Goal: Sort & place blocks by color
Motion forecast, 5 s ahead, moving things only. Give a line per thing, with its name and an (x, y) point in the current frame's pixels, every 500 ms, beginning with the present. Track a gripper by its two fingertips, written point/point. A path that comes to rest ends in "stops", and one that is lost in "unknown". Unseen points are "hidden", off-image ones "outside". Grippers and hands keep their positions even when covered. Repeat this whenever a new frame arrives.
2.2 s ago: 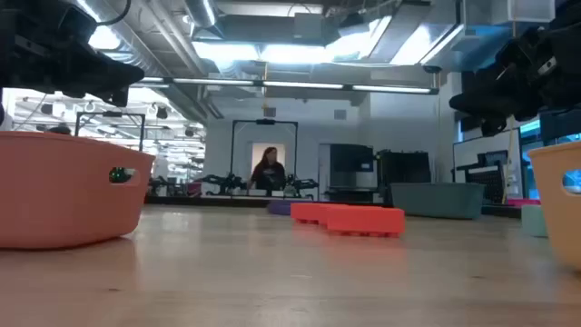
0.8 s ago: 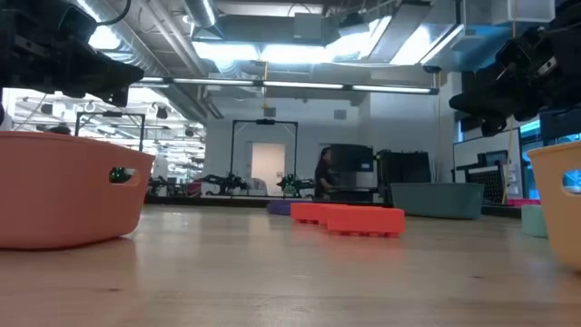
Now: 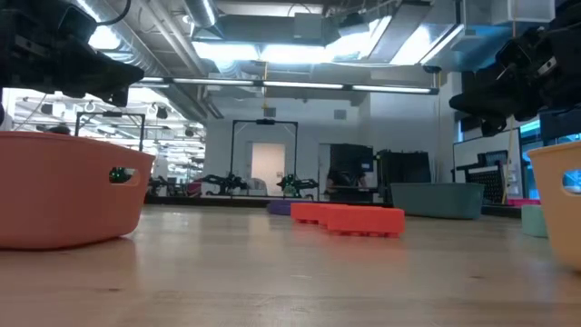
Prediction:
robot's right gripper: (450, 103)/(449, 105) (450, 103)/(449, 105) (450, 103)/(449, 105) (450, 97)/(449, 99) outside outside/(449, 2) outside/(579, 79) outside/(577, 162) outside/(578, 197) outside/(567, 218) outside/(573, 226)

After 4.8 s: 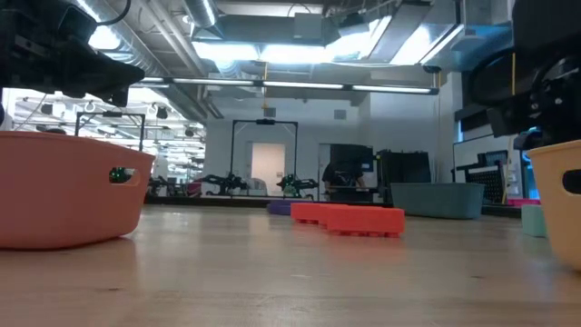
mint green block: (552, 222) (552, 222) (552, 222) (555, 193) (433, 37) hidden hidden hidden hidden hidden hidden
robot's left gripper: (143, 75)/(141, 74) (142, 75)/(142, 75) (143, 75)/(141, 74) (142, 75)/(142, 75) (143, 75)/(141, 74) (151, 76)/(151, 76) (134, 19)/(132, 18) outside outside outside outside
robot's right gripper: outside/(571, 226) outside/(579, 227) outside outside (434, 10)/(429, 37) outside outside outside outside outside outside

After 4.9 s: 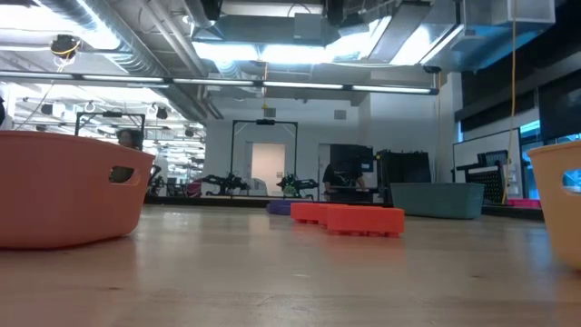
robot's left gripper: outside outside outside outside outside outside (3, 110)/outside (15, 189)/outside (29, 195)/outside (94, 88)/(51, 63) outside
robot's right gripper: outside outside outside/(311, 10) outside/(388, 20) outside/(389, 5) outside outside/(388, 0) outside/(388, 3) outside/(388, 7) outside/(388, 2) outside

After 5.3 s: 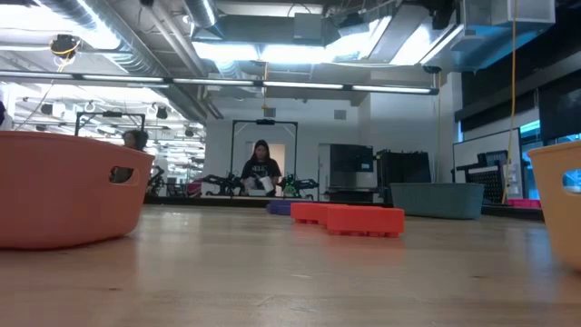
purple block: (305, 206) (305, 206) (305, 206) (305, 206) (305, 206) (305, 206) (310, 198) (338, 142) (374, 49) (374, 15) (372, 17)
robot's right gripper: outside outside outside/(359, 37) (326, 149)/(334, 152) (319, 204)/(322, 199) (313, 215)/(315, 211) (316, 216)/(317, 215) (349, 135)/(349, 138) (380, 38)/(381, 49) (376, 14)/(376, 26) (375, 21)/(377, 32)

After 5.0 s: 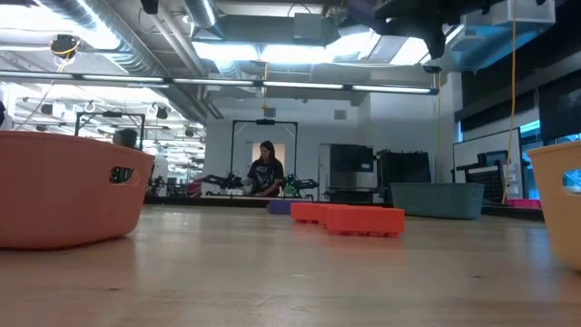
robot's left gripper: outside outside (224, 10)/outside (208, 23)/(207, 22) (207, 20)/(207, 20) stops
robot's right gripper: (375, 21)/(377, 32) (432, 134)/(439, 135) (437, 173)/(444, 173) (431, 180)/(438, 181) (432, 201)/(439, 202) (426, 200)/(446, 201) (398, 120)/(414, 130) outside/(369, 30) outside/(369, 26) stops

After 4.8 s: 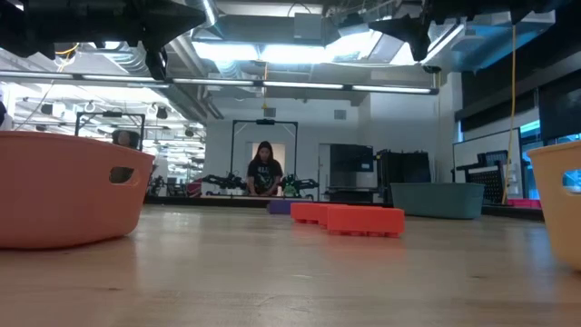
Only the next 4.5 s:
robot's right gripper: outside/(369, 26) outside/(368, 15) stops

